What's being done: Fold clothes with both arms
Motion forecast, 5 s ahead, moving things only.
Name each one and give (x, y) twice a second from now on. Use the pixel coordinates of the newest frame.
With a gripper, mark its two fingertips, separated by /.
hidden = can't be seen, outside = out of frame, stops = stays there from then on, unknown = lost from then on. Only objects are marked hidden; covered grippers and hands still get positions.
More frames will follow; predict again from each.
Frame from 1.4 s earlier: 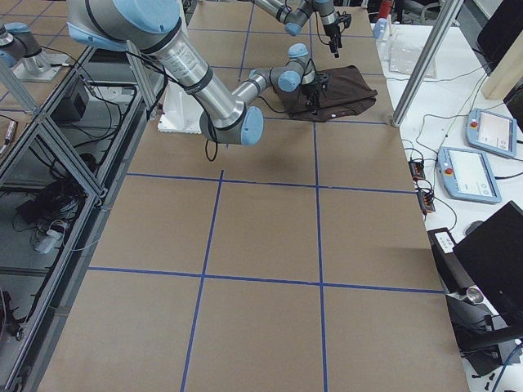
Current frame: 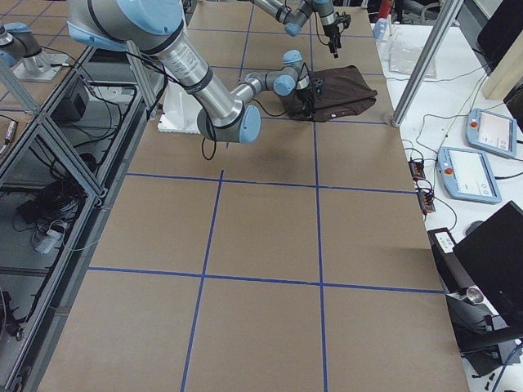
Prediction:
dark brown T-shirt: (327, 94) (327, 94) (326, 95) (326, 96) (305, 112) (286, 127) stops
robot's right gripper: (313, 114)/(311, 120) (313, 115)/(311, 121) (312, 118)/(312, 118) (308, 117)/(308, 117) (277, 128)/(277, 129) (253, 141)/(253, 141) (249, 131)/(248, 140) (238, 124)/(241, 136) (233, 132)/(235, 137) stops

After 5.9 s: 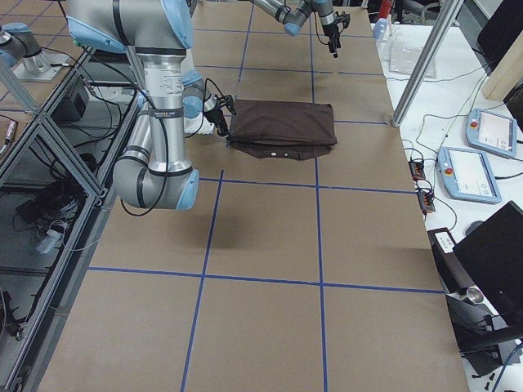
robot's left gripper: (338, 50)/(335, 59) (338, 50)/(335, 59) (338, 50)/(335, 59) (338, 50)/(335, 59) (338, 50)/(335, 59) (338, 50)/(335, 59) (338, 50)/(335, 59) (337, 49)/(334, 58) (325, 54)/(323, 60) (290, 75)/(289, 78) (257, 92)/(259, 95)
robot's right gripper: (230, 139)/(230, 139) (227, 136)/(226, 141) (234, 126)/(236, 137) (247, 126)/(250, 137) (246, 132)/(250, 142) (247, 136)/(251, 145) (251, 144)/(255, 152) (251, 147)/(255, 156) (254, 128)/(256, 142) (256, 124)/(253, 140) (257, 122)/(252, 139)

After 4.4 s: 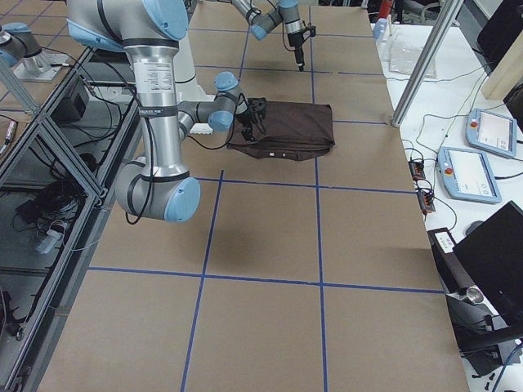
robot's left gripper: (300, 69)/(299, 73) (263, 88)/(266, 91) (245, 99)/(247, 101) (241, 100)/(243, 102) (237, 100)/(239, 102) stops
robot's right gripper: (256, 124)/(253, 141) (257, 122)/(252, 139) (257, 122)/(252, 139) (257, 122)/(252, 139) (257, 123)/(252, 140) (257, 123)/(252, 140) (257, 123)/(253, 140) (252, 121)/(245, 136) (240, 129)/(233, 138) (239, 135)/(232, 144) (239, 138)/(232, 147)

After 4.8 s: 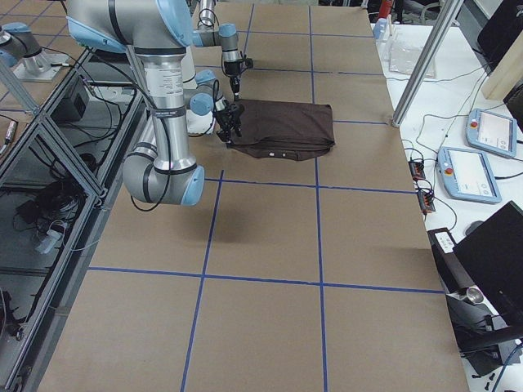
dark brown T-shirt: (280, 130) (280, 130) (280, 130) (280, 130) (280, 130) (281, 129) (282, 129) (282, 129) (282, 128) (271, 120) (263, 114)
robot's left gripper: (236, 101)/(236, 101) (236, 101)/(236, 101) (236, 101)/(236, 101) (236, 101)/(236, 101) (236, 101)/(236, 101) (236, 101)/(236, 101) (236, 101)/(236, 101) (236, 101)/(236, 101) (236, 100)/(236, 100) (229, 83)/(229, 83) (222, 63)/(222, 63)
robot's right gripper: (239, 137)/(233, 146) (239, 138)/(232, 147) (240, 136)/(233, 145) (241, 137)/(234, 146) (240, 139)/(233, 148) (239, 140)/(232, 149) (239, 141)/(233, 149) (238, 142)/(234, 147) (237, 142)/(236, 143) (236, 127)/(236, 127) (230, 117)/(230, 117)

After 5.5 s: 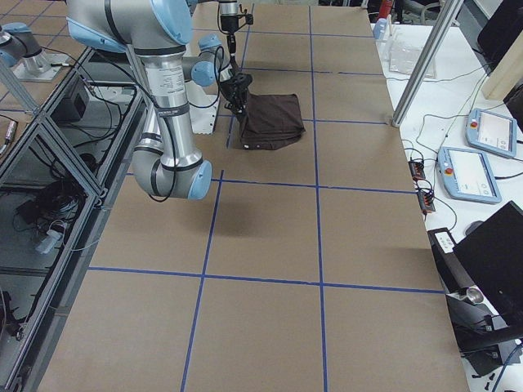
dark brown T-shirt: (267, 118) (271, 119) (274, 120) stops
robot's left gripper: (233, 64)/(233, 64) (253, 71)/(253, 71) (267, 80)/(267, 80) (277, 90)/(277, 90) (277, 90)/(278, 93) (270, 85)/(270, 92) (262, 94)/(262, 102) (265, 97)/(266, 105) (273, 95)/(274, 104) (289, 92)/(292, 101) (302, 83)/(304, 93)
robot's right gripper: (244, 115)/(244, 116) (267, 115)/(267, 116) (284, 123)/(284, 124) (291, 131)/(290, 132) (292, 130)/(289, 135) (289, 114)/(285, 127) stops

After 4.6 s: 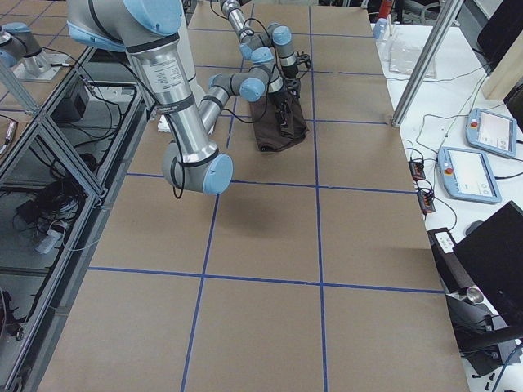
robot's left gripper: (294, 90)/(297, 99) (303, 79)/(304, 88) (303, 71)/(302, 79) stops
robot's right gripper: (289, 114)/(286, 127) (285, 111)/(282, 124) (278, 117)/(276, 129) (280, 127)/(279, 133) (280, 129)/(279, 135) (280, 131)/(280, 137) (282, 129)/(282, 135) (277, 127)/(276, 133) (277, 130)/(277, 136) (289, 136)/(289, 141) (312, 139)/(312, 144)

